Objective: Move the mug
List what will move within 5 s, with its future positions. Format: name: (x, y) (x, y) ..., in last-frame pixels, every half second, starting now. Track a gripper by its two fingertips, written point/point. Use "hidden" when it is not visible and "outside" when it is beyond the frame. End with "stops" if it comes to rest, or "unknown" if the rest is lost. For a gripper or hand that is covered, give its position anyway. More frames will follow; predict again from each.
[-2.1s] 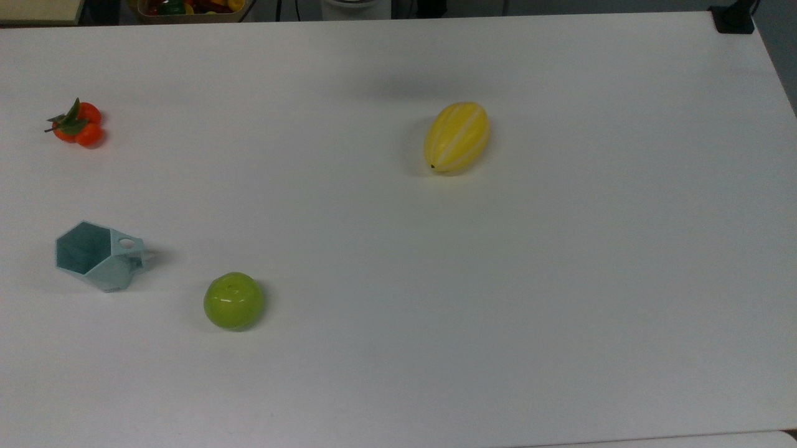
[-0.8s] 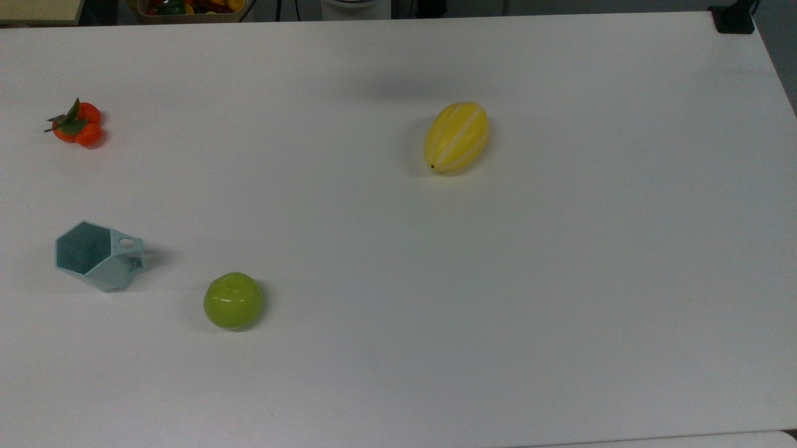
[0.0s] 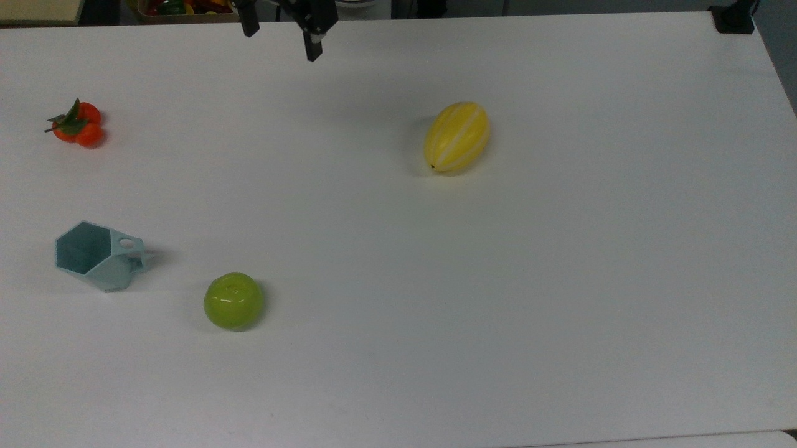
light blue hexagonal mug: (100, 256) (100, 256) (100, 256) (100, 256) (100, 256) (100, 256) (99, 256) (95, 252) (90, 250) (87, 250) (76, 240)
gripper: (252, 37)/(308, 60) (203, 83)/(225, 121) (158, 143)/(169, 184) (137, 178)/(144, 219) (138, 204)/(146, 244) (141, 225)/(150, 264) (134, 236)/(144, 268) (129, 244)/(136, 261) (130, 248)/(134, 258) (129, 248)/(134, 258) (117, 243)/(123, 254)

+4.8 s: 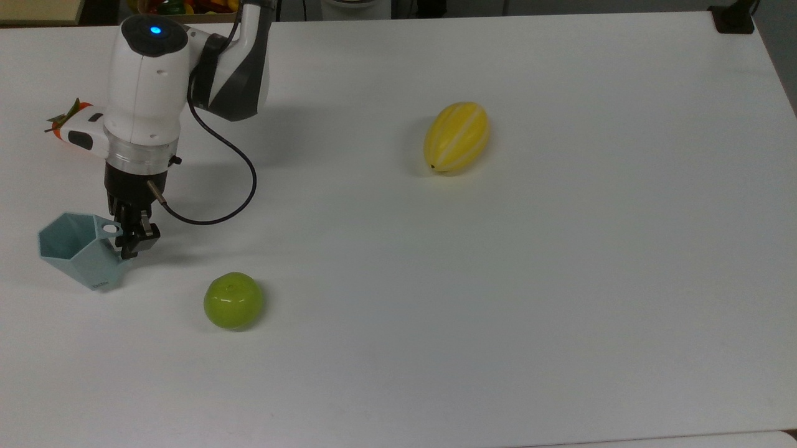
light blue hexagonal mug: (83, 250) (62, 221) (146, 173) (226, 133) (278, 118) (289, 125) (283, 126) (275, 123) stops
gripper: (124, 247)/(129, 257) (109, 221)/(115, 232) (171, 164)/(182, 174) (262, 106)/(278, 111) (286, 87)/(301, 87) (293, 106)/(306, 105) (287, 107)/(300, 104) (273, 106)/(285, 104) (272, 105)/(294, 100) (259, 103)/(306, 93) (247, 75)/(299, 63)

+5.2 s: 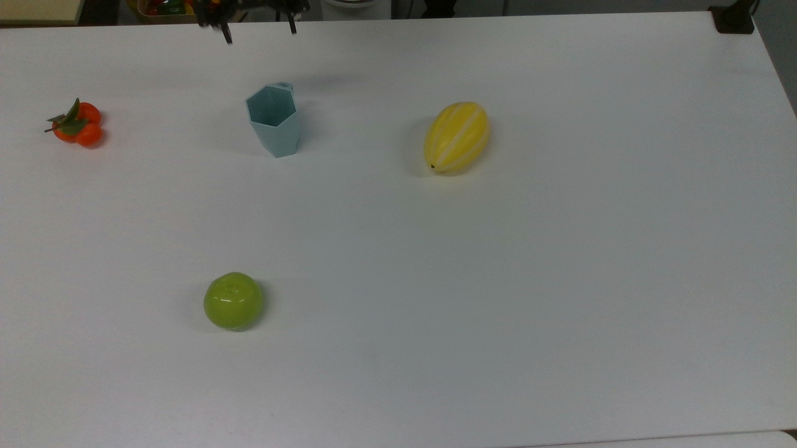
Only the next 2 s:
gripper: (231, 37)/(290, 28) outside outside (297, 12)/(367, 8) (288, 14)/(358, 10)

